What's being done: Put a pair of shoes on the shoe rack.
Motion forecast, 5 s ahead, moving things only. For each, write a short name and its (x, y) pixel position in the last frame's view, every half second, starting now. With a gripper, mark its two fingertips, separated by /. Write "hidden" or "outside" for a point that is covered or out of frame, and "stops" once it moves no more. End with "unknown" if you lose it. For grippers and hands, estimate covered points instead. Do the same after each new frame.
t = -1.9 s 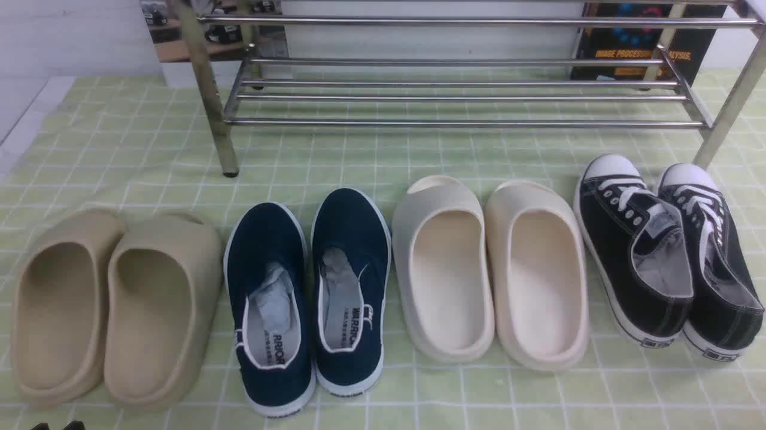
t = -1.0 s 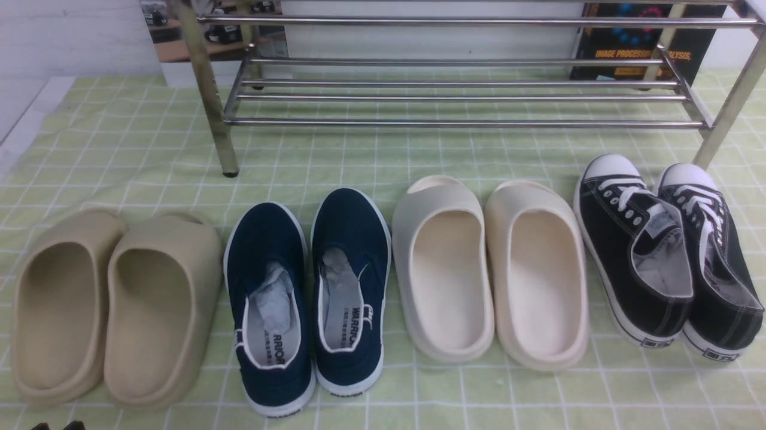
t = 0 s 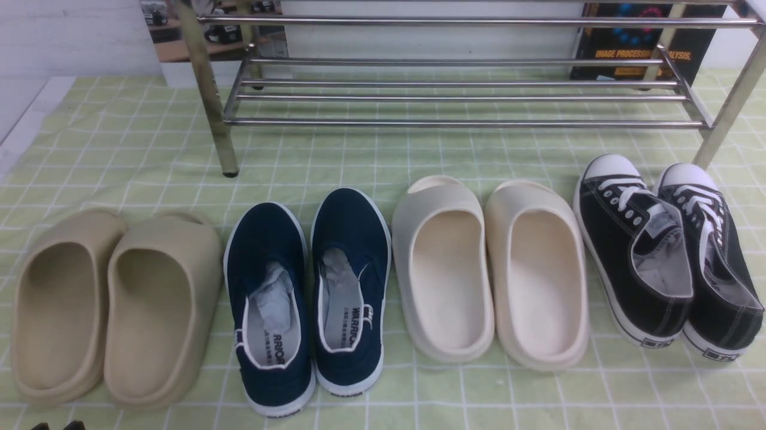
black lace-up sneaker: (633, 250) (633, 250) (633, 250) (633, 250) (633, 250) (635, 249) (642, 248) (625, 179) (596, 112) (577, 96) (567, 94)
robot's right gripper: outside outside outside outside (702, 249)/(706, 248) (617, 266)/(669, 255) (608, 277)/(610, 276) (611, 205)/(613, 205) (575, 134)/(576, 134) (553, 114)/(556, 114) (530, 83)/(576, 77)

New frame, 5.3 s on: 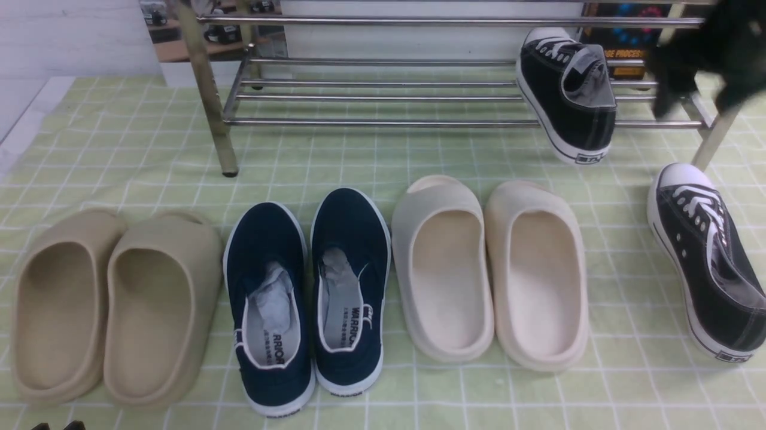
black lace-up sneaker: (711, 263) (711, 263) (692, 208) (673, 153) (655, 98) (649, 92) (642, 91) (642, 90) (647, 87) stops
robot's right gripper: (653, 122)/(712, 117) (679, 286)/(718, 285) (701, 251)/(703, 250) (665, 144)/(667, 143) (631, 110)/(633, 110) (612, 101)/(652, 94) (654, 101)/(697, 90) (650, 138)/(686, 129) (677, 91)/(679, 90) (633, 97)/(672, 88) outside

